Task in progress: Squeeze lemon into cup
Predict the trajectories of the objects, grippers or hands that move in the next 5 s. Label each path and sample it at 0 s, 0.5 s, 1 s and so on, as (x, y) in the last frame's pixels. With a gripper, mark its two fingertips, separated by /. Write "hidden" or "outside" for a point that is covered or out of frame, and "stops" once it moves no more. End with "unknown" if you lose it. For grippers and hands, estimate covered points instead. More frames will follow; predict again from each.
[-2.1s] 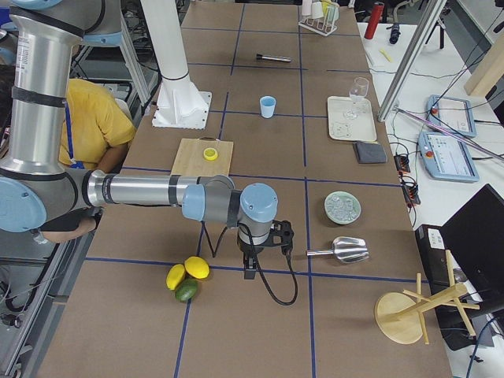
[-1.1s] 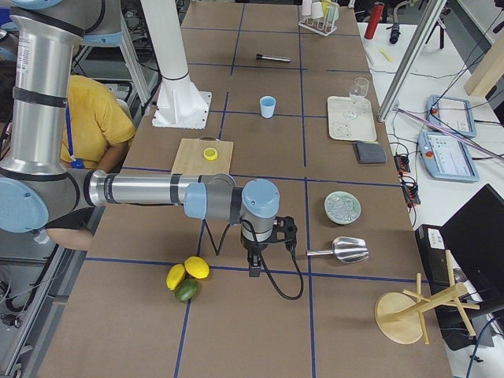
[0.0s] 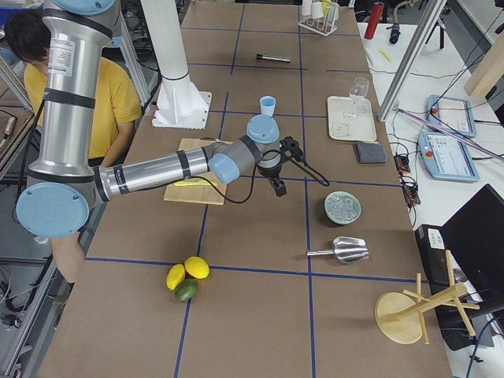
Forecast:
yellow lemon slice: hidden (210, 153) (210, 153) (210, 153) (210, 153) (210, 153) (210, 153) (210, 153) (211, 151) (213, 147) (220, 135)
robot's right gripper: (267, 176)/(279, 195) (246, 145)/(251, 164) (228, 143)/(229, 159) (217, 143)/(217, 158) (214, 145)/(214, 160) (213, 147)/(213, 162) (213, 149)/(213, 162) (213, 150)/(213, 161) (214, 149)/(214, 159) (215, 145)/(215, 155) (219, 138)/(219, 145)

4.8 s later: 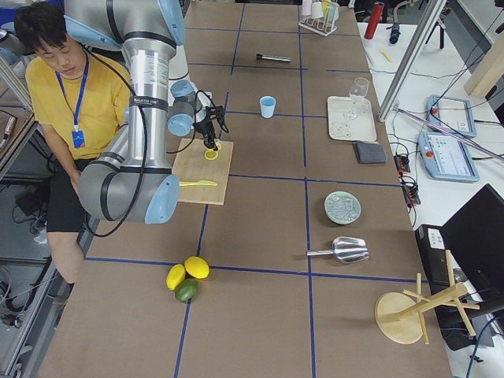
yellow lemon slice: (214, 145) (227, 124) (239, 103) (252, 92) (264, 91) (267, 95) (266, 98) hidden hidden hidden hidden
robot's right gripper: (216, 143)/(216, 150) (222, 130)/(222, 136) (237, 105)/(236, 110) (258, 85)/(257, 90) (268, 89)/(268, 94) (268, 95)/(268, 100) (268, 95)/(268, 100) (267, 89)/(268, 100) (279, 88)/(282, 100) (296, 111)/(303, 126) (298, 167)/(304, 186)

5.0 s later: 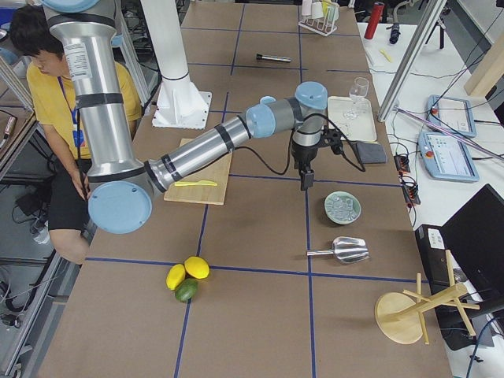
metal muddler with black tip: (273, 58) (273, 58) (273, 58) (273, 58) (273, 58) (273, 58) (274, 58) (275, 58) (277, 58) (282, 53) (281, 57)
robot's left gripper: outside outside (293, 18)/(288, 24) (287, 42)/(284, 50) (285, 53)/(282, 61) (283, 56)/(281, 64) (283, 60)/(281, 65) (283, 62)/(282, 65) (286, 61)/(284, 64) (295, 56)/(291, 56) (294, 47)/(289, 47)
robot's right gripper: (296, 171)/(302, 191) (271, 222)/(276, 247) (254, 239)/(257, 267) (249, 243)/(252, 270) stops

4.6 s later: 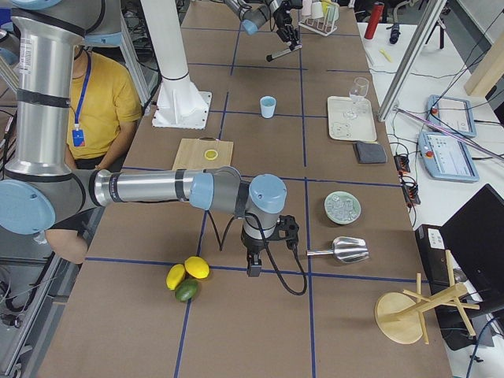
metal muddler with black tip: (283, 52) (280, 59) (277, 66) (275, 74) (274, 83) (272, 88) (274, 83) (275, 78) (281, 74) (287, 70) (288, 59)
robot's left gripper: (295, 53)/(291, 53) (291, 48)/(286, 47) (282, 55)/(276, 56) (280, 67)/(274, 68) (278, 75)/(273, 76) (276, 83)/(271, 84) (276, 83)/(271, 84) (279, 71)/(273, 72) (287, 65)/(282, 67) (297, 72)/(292, 75) (299, 63)/(295, 66)

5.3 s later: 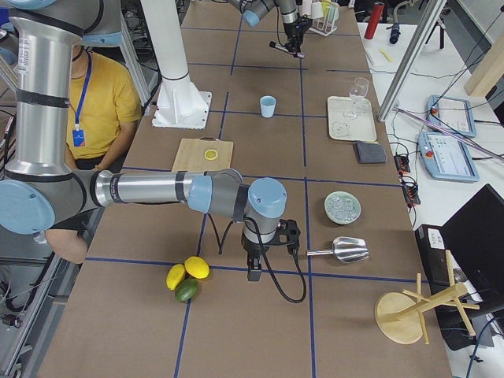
metal muddler with black tip: (287, 50) (281, 49) (278, 50) (277, 52) (277, 54) stops
robot's left gripper: (296, 57)/(294, 59) (290, 53)/(289, 56) (287, 54)/(286, 57) (286, 55)/(286, 58) (285, 57)/(285, 60) (284, 58)/(283, 62) (289, 47)/(285, 58) (299, 16)/(292, 25) outside/(278, 6) outside outside

